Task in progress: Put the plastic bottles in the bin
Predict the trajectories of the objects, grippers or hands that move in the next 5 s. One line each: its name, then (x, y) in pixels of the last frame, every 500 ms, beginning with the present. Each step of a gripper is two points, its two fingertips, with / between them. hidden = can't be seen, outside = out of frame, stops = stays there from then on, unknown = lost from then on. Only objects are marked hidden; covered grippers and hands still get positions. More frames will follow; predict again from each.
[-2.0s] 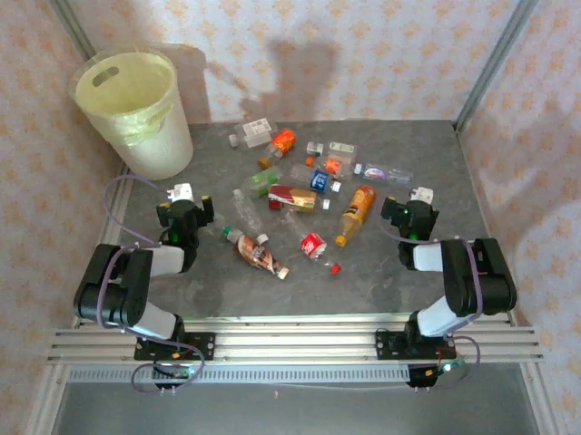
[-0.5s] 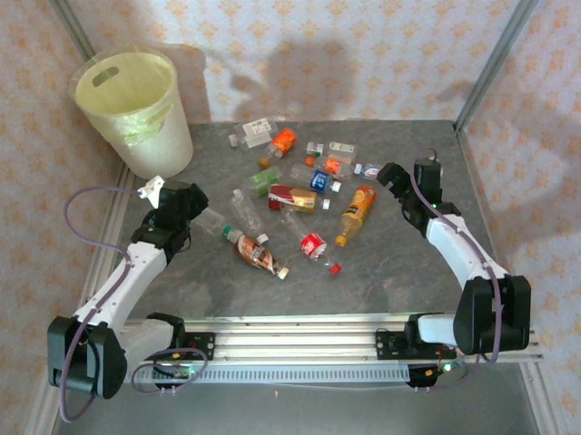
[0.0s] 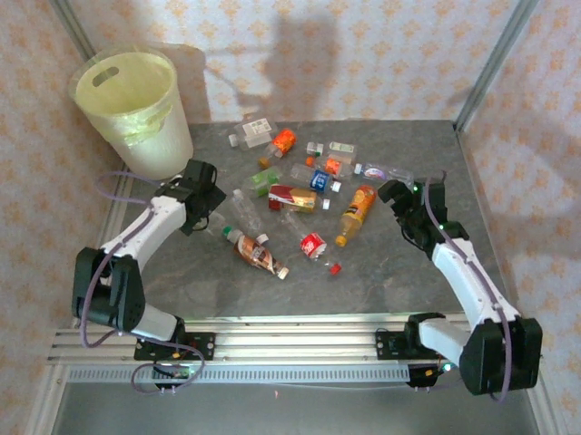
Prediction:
clear bottle with green neck band: (214, 223) (214, 223) (205, 219) (176, 169) (151, 111) hidden hidden hidden (158, 105) hidden hidden
white bin with yellow liner: (135, 111) (135, 111) (135, 111) (135, 111) (135, 111) (135, 111) (135, 111) (142, 113) (153, 117) stops
robot's left gripper: (190, 222)/(213, 198) (193, 226)/(213, 206) (197, 230)/(208, 218) (156, 166)/(170, 152) (104, 78)/(120, 61) (94, 64)/(108, 49) (122, 77)/(136, 67) (139, 83)/(153, 73) (153, 89)/(168, 77) (166, 89)/(185, 73) (159, 85)/(183, 65)
robot's right gripper: (386, 191)/(404, 215) (388, 200)/(410, 221) (386, 202)/(410, 221) (389, 181)/(415, 199) (398, 166)/(426, 182) (399, 170)/(427, 186) (392, 176)/(421, 191) (390, 178)/(420, 190) (383, 180)/(413, 192) (381, 179)/(410, 191) (379, 181)/(407, 194)

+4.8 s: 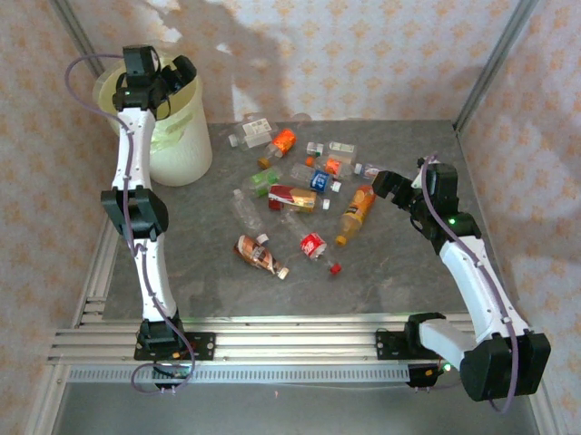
brown coffee bottle: (260, 256) (260, 256) (260, 256) (260, 256) (258, 260) (256, 264) (255, 266) (254, 257) (247, 229) (239, 183) (222, 123)
robot's left gripper: (164, 87)/(187, 68) (167, 78)/(196, 57) (214, 181)/(244, 162) (227, 248)/(254, 227) (234, 263)/(258, 243) (237, 267)/(253, 250) (237, 266)/(251, 252) (239, 252)/(253, 241) (232, 228)/(247, 218) (216, 172)/(232, 162) (199, 105)/(214, 91)
robot's right gripper: (380, 179)/(408, 192) (378, 187)/(404, 200) (383, 193)/(408, 207) (389, 196)/(412, 214) (389, 198)/(413, 216) (391, 200)/(416, 217) (391, 201)/(415, 218) (365, 199)/(389, 210) (347, 199)/(373, 204) (349, 190)/(375, 196) (356, 185)/(383, 191)

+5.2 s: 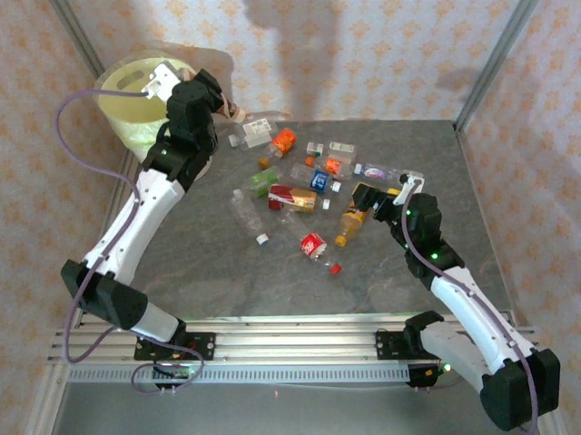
brown coffee bottle: (212, 98) (171, 80) hidden hidden hidden hidden hidden hidden hidden hidden hidden
clear bottle with purple label: (385, 174) (385, 174) (385, 174) (385, 174) (385, 174) (385, 174) (385, 174) (385, 174) (385, 174) (382, 169) (379, 163)
robot's left gripper: (183, 91)/(198, 75) (138, 70)/(152, 54) (115, 75)/(130, 61) (130, 98)/(146, 88) (133, 92)/(158, 76) (152, 92)/(179, 73) (200, 92)/(231, 78) (217, 137)/(247, 127) (238, 147)/(265, 134) (252, 152)/(281, 142) (279, 152)/(308, 144)
robot's right gripper: (361, 184)/(388, 190) (362, 190)/(390, 195) (363, 191)/(392, 197) (361, 193)/(390, 198) (362, 193)/(391, 198) (372, 194)/(401, 206) (382, 166)/(411, 171) (386, 183)/(410, 171) (389, 189)/(407, 174) (391, 195)/(403, 184) (399, 187)/(411, 182)

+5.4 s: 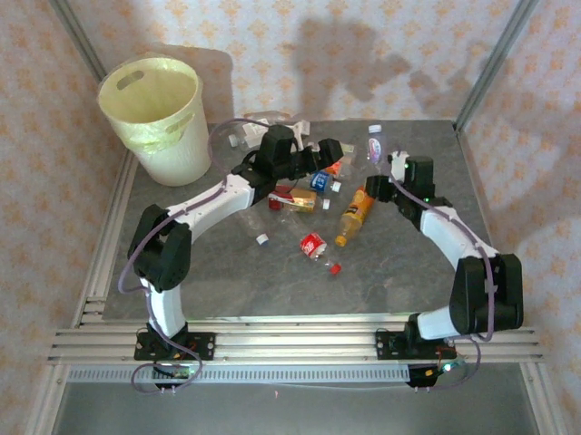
clear bottle with purple label: (377, 159) (352, 166) (342, 167) (336, 169) (325, 169) (294, 152) (221, 110) (169, 87) (132, 74) (130, 83) hidden
robot's left gripper: (321, 160)/(342, 150) (343, 166)/(366, 163) (345, 162)/(362, 161) (345, 165)/(358, 164) (323, 162)/(337, 160) (286, 136)/(300, 131) (209, 94)/(227, 88) (124, 53)/(144, 43) (103, 76)/(119, 66) (100, 97)/(118, 84) (107, 96)/(134, 74)
robot's right gripper: (370, 181)/(382, 181) (341, 191)/(350, 192) (335, 197)/(343, 197) (337, 203)/(358, 198) (370, 193)/(401, 195) (389, 188)/(420, 199) (387, 183)/(418, 195) (389, 182)/(419, 195) (398, 184)/(428, 199) (398, 187)/(426, 204) (397, 192)/(423, 212)

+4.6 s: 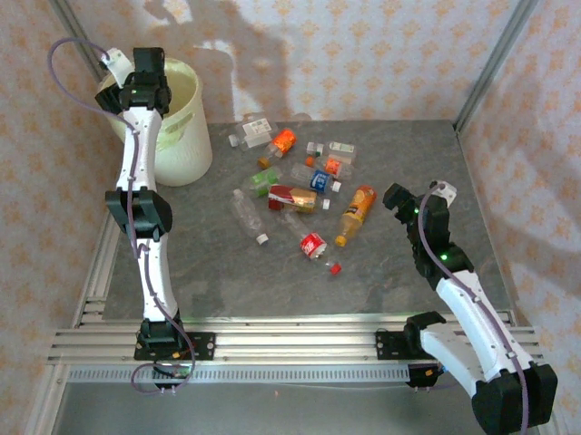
orange juice bottle with yellow cap: (356, 214) (356, 214) (356, 214) (356, 214) (356, 214) (356, 214) (356, 214) (358, 215) (355, 206) (350, 195) (340, 187)
robot's left gripper: (99, 98)/(119, 85) (110, 94)/(138, 72) (174, 81)/(208, 65) (267, 139)/(301, 137) (266, 168)/(299, 163) (256, 195)/(288, 187) (251, 199)/(282, 189) (247, 197)/(278, 185) (249, 196)/(279, 184) (267, 191)/(297, 181) (291, 164)/(315, 159)
robot's right gripper: (398, 187)/(426, 205) (397, 192)/(422, 212) (398, 193)/(422, 215) (396, 195)/(420, 217) (381, 200)/(407, 218) (364, 214)/(389, 231) (339, 216)/(366, 228) (340, 219)/(366, 228) (350, 223)/(368, 229) (345, 212)/(362, 215) (325, 196)/(339, 195)

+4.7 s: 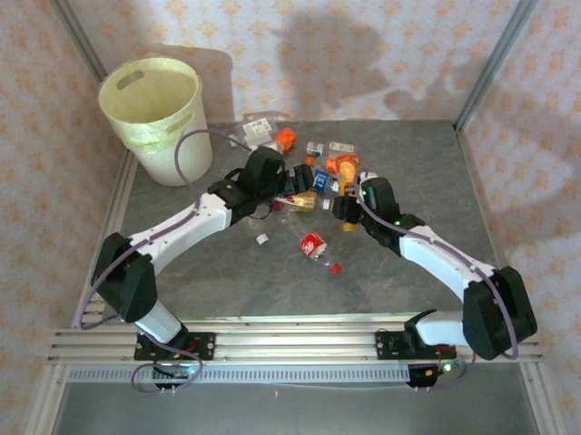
orange juice bottle with yellow cap: (348, 190) (334, 185) (323, 180) (321, 179) (297, 175) (241, 155) (185, 135) (145, 114) (131, 92) (133, 94) hidden
robot's left gripper: (277, 182)/(307, 174) (299, 161)/(320, 157) (310, 164)/(333, 157) (317, 163)/(333, 159) (289, 161)/(306, 155) (245, 157)/(265, 151) (178, 118)/(204, 111) (108, 82)/(133, 70) (88, 58)/(108, 43) (108, 93)/(129, 77) (106, 98)/(132, 72)
robot's right gripper: (338, 202)/(354, 203) (320, 197)/(332, 194) (317, 200)/(328, 194) (318, 198)/(330, 192) (323, 192)/(350, 180) (374, 167)/(406, 176) (379, 172)/(409, 184) (380, 174)/(410, 186) stops

